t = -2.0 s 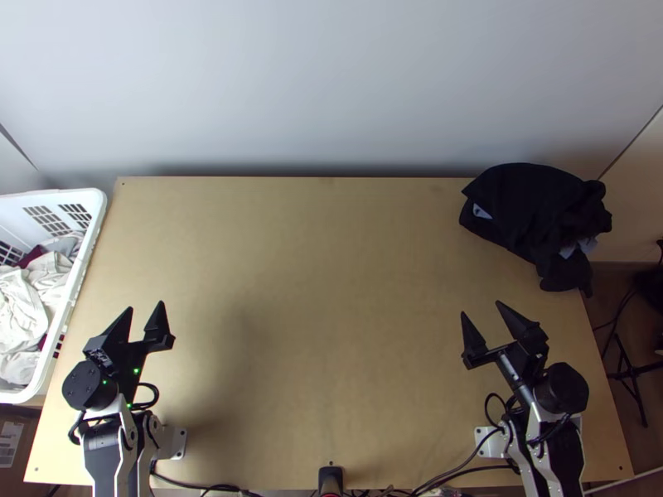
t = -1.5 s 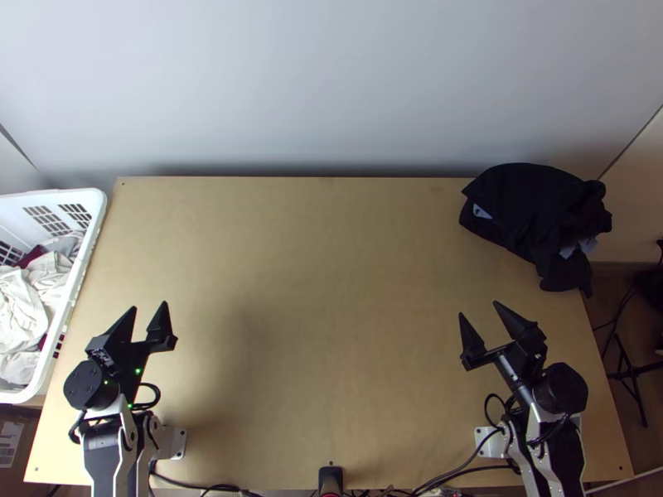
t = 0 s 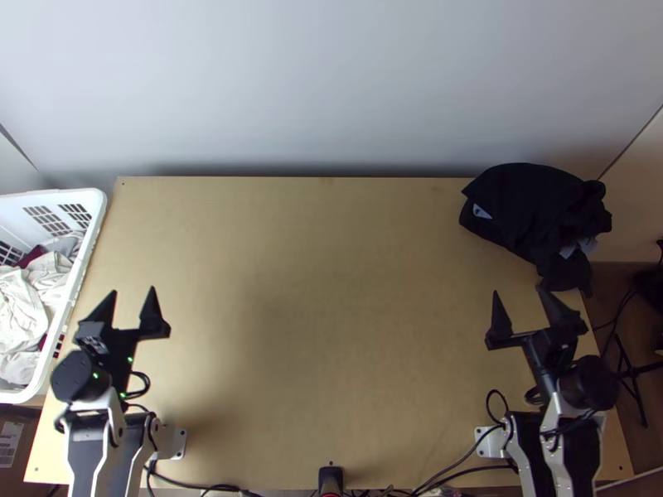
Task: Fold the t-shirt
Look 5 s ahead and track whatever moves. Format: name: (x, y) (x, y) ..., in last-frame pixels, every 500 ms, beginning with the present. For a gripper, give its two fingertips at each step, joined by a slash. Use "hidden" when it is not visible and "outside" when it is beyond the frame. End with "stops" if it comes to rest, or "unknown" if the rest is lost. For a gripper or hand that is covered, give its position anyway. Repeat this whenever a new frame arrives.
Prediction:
cream t-shirt: (24, 301) (24, 301) (24, 301) (24, 301) (24, 301) (24, 301) (24, 301) (24, 301) (24, 299) (24, 290) (24, 279)
robot's left gripper: (117, 290)/(157, 287) (96, 254)/(138, 247) (104, 205)/(145, 198) (110, 187)/(148, 176) (45, 211)/(79, 194) (8, 253)/(40, 234) outside/(26, 255) outside/(30, 265) (10, 269)/(10, 269) outside outside
robot's right gripper: (490, 291)/(535, 283) (500, 247)/(550, 238) (482, 175)/(532, 170) (453, 162)/(498, 157) (430, 185)/(472, 178) (423, 185)/(466, 175) (422, 190)/(464, 180) (424, 195)/(466, 185) (425, 203)/(466, 193) (425, 205)/(466, 195) (421, 211)/(462, 200)

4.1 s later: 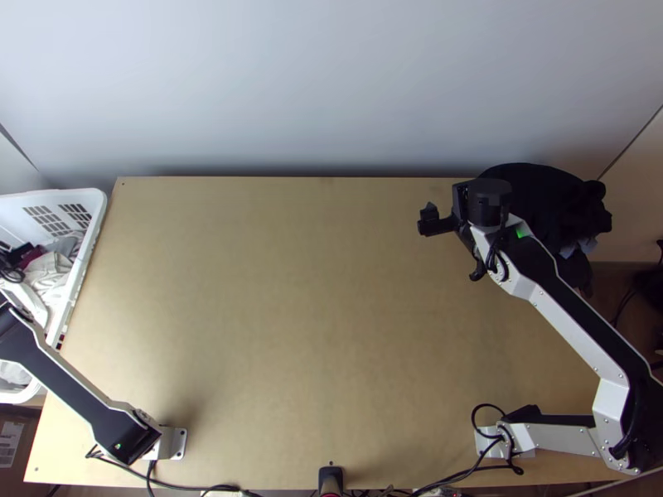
cream t-shirt: (24, 298) (24, 287) (24, 277) (24, 283) (17, 322) (38, 273) (125, 238) (226, 213) (311, 195) (328, 209) (344, 222)
robot's left gripper: (5, 266)/(5, 266) outside outside outside outside outside outside outside outside outside (404, 4)/(404, 4)
robot's right gripper: (426, 204)/(467, 194) (424, 206)/(465, 196) (421, 212)/(463, 200) (417, 224)/(457, 212) (415, 230)/(455, 218) (417, 246)/(457, 235) (422, 255)/(461, 246) (430, 257)/(470, 249) (437, 269)/(478, 262) (437, 283)/(477, 277) (435, 291)/(473, 284)

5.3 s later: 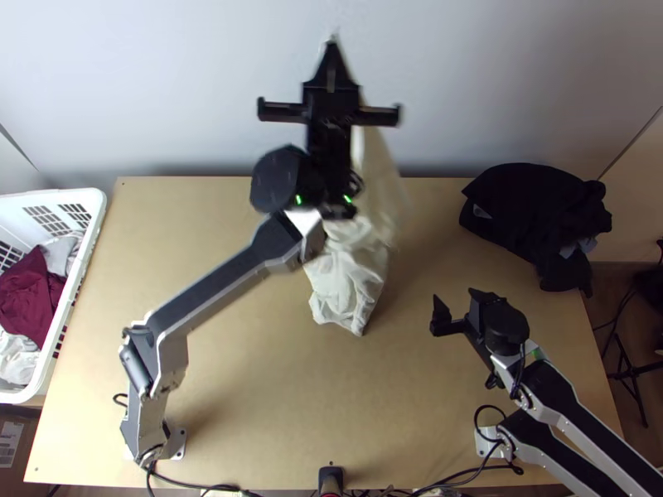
cream t-shirt: (354, 230) (325, 230) (296, 230) (283, 230) (283, 234) (310, 252) (354, 267) (398, 282) (447, 255) (433, 238) (429, 234)
robot's left gripper: (325, 25)/(325, 25) (236, 74)/(236, 74) (194, 106)/(194, 106) (181, 117)/(181, 117) (175, 134)/(175, 134) (193, 193)/(193, 193) (203, 242)/(203, 242) (208, 290)/(223, 296) (220, 319)/(242, 322) (258, 317)/(281, 321) (325, 316)/(353, 331)
robot's right gripper: (429, 296)/(467, 289) (386, 319)/(416, 305) (344, 323)/(371, 306) (331, 311)/(351, 299) (354, 273)/(354, 273) (400, 201)/(400, 201) (453, 165)/(453, 165) (482, 201)/(483, 201) (498, 152)/(498, 152) (486, 134)/(486, 134) (481, 122)/(481, 122)

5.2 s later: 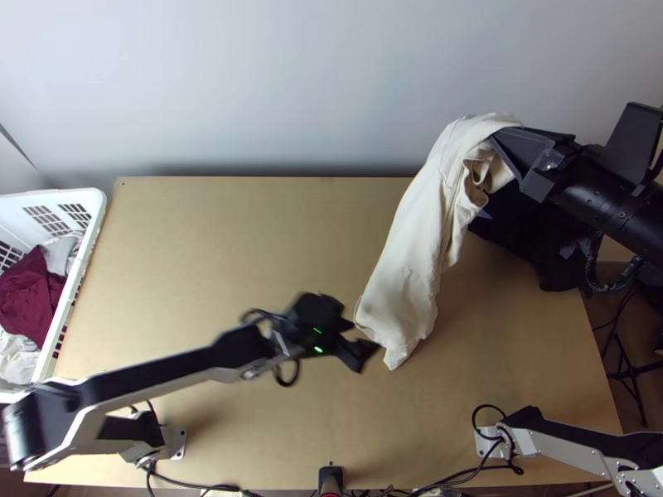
cream t-shirt: (430, 234) (431, 234) (426, 228) (389, 228) (383, 228) (385, 231) (385, 239) stops
robot's left gripper: (354, 326)/(381, 348) (392, 332)/(402, 340) (363, 308)/(363, 308) (271, 232)/(271, 232) (226, 240)/(226, 240) (270, 270)/(281, 256) (293, 267)/(308, 256) (272, 296)/(292, 289) (286, 320)/(314, 318) (301, 312)/(329, 309) (312, 304)/(319, 302)
robot's right gripper: (478, 123)/(479, 123) (481, 123)/(482, 123) (479, 126)/(479, 126) (477, 133)/(477, 133) (472, 133)/(472, 133) (456, 144)/(456, 144) (451, 151)/(451, 151) (444, 151)/(444, 151) (442, 151)/(442, 151) (446, 158)/(446, 158) (445, 163)/(445, 163)

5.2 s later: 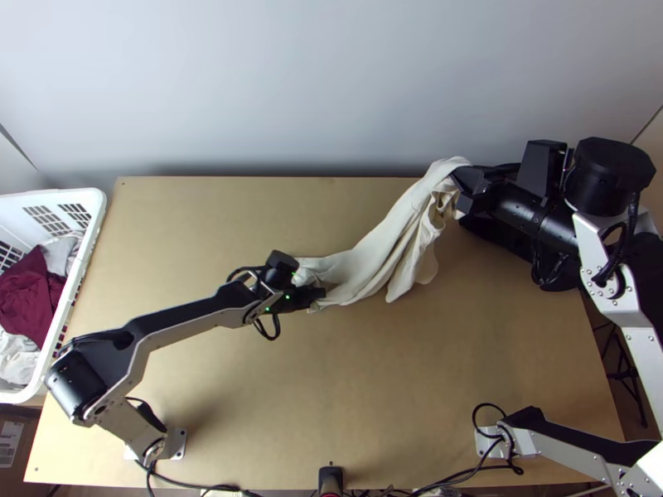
cream t-shirt: (383, 243) (380, 245) (381, 245) (382, 245) (383, 245) (383, 246) (383, 247) (385, 247) (406, 232) (440, 202) (432, 182)
robot's left gripper: (311, 299)/(311, 299) (292, 294)/(299, 292) (289, 303)/(306, 300) (296, 315)/(318, 313) (294, 309)/(316, 307) (298, 306)/(320, 302) (305, 307)/(320, 304) (309, 296)/(309, 296) (273, 245)/(273, 245) (185, 163)/(185, 163) (117, 137)/(117, 137)
robot's right gripper: (444, 166)/(445, 166) (444, 166)/(444, 166) (447, 164)/(447, 164) (448, 163)/(448, 163) (451, 161)/(451, 161) (448, 166)/(448, 166) (447, 169)/(447, 169) (448, 170)/(448, 170) (480, 176)/(480, 176) (633, 100)/(633, 100) outside

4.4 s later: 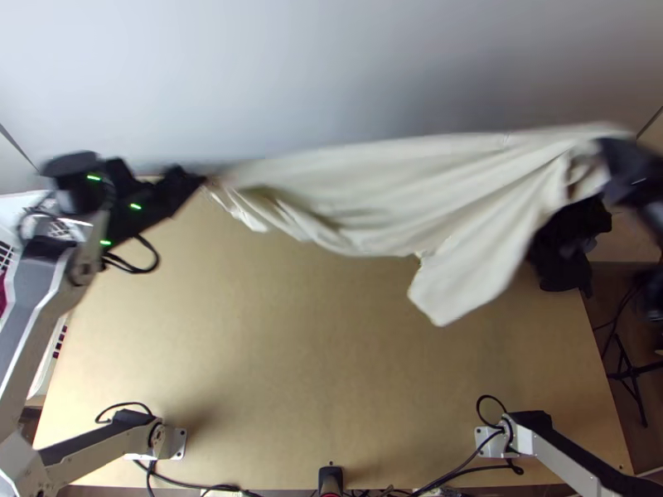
cream t-shirt: (441, 206) (434, 186) (418, 240) (396, 342) (377, 352) (358, 339) (340, 326) stops
robot's left gripper: (205, 180)/(205, 180) (120, 134)/(120, 134) (107, 173)/(107, 173) (87, 278)/(87, 278) (169, 307)/(169, 307) (189, 280)/(199, 278) (182, 267)/(202, 255) (194, 285)/(215, 276) (200, 287)/(221, 280) (200, 293)/(222, 288) (208, 297)/(224, 294)
robot's right gripper: (592, 127)/(592, 127) outside outside (608, 308)/(608, 308) (470, 310)/(470, 310) (417, 272)/(417, 272) (423, 243)/(423, 243) (431, 250)/(431, 250) stops

